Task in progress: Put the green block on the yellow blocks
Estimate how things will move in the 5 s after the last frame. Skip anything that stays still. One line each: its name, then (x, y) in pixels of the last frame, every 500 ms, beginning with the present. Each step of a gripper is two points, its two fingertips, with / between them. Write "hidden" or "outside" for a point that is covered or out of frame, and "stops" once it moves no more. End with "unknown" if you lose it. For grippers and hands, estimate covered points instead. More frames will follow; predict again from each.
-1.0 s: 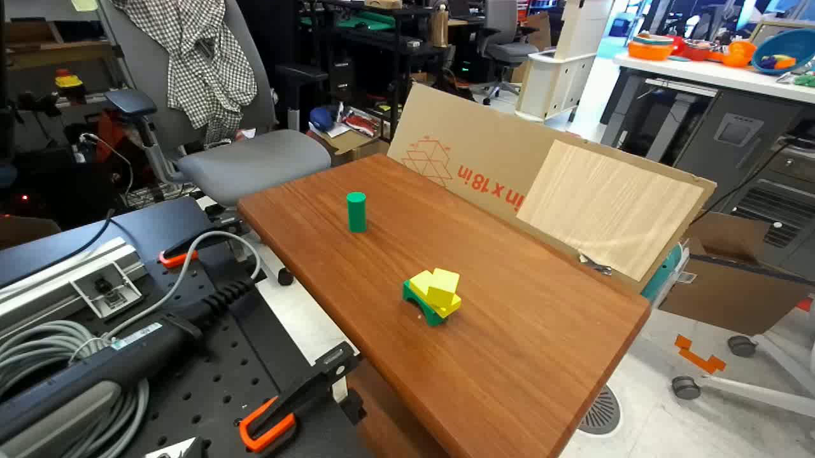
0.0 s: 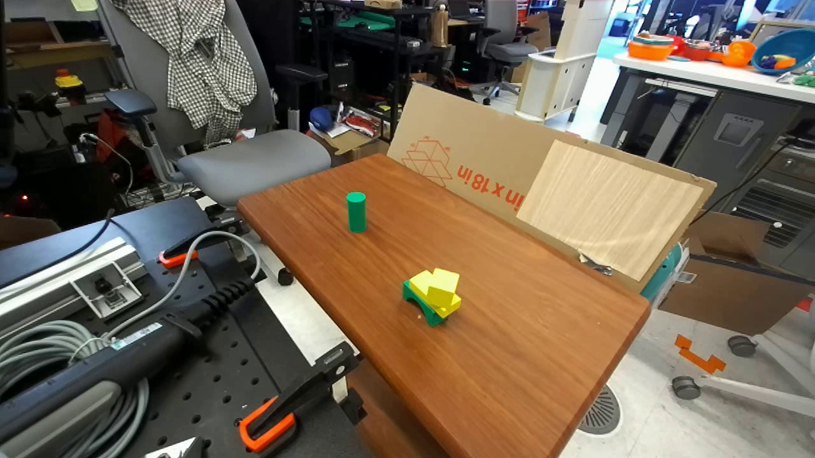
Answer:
green cylinder block: (357, 211) (357, 211) (357, 211) (357, 211) (357, 211) (359, 209) (368, 204) (377, 198) (405, 190) (439, 202) (451, 225)
gripper: outside outside outside/(188, 3) (318, 180)/(272, 158) (365, 225)/(326, 199) (376, 224)/(340, 201) (367, 219)/(344, 205) (373, 215)/(359, 207) (422, 195)/(407, 186) (456, 216)/(439, 203) (468, 242)/(450, 227)

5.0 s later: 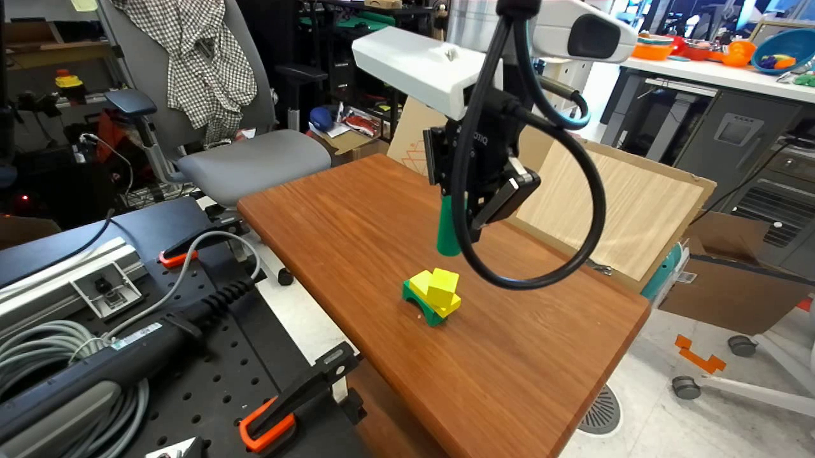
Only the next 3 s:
green cylinder block: (451, 225) (444, 250) (446, 255) (448, 258) stops
gripper: (468, 242)/(450, 227) (460, 269)/(444, 252) (462, 271)/(446, 253) (467, 273)/(452, 256) (466, 278)/(451, 260) (476, 283)/(439, 240) (484, 204)/(428, 171)

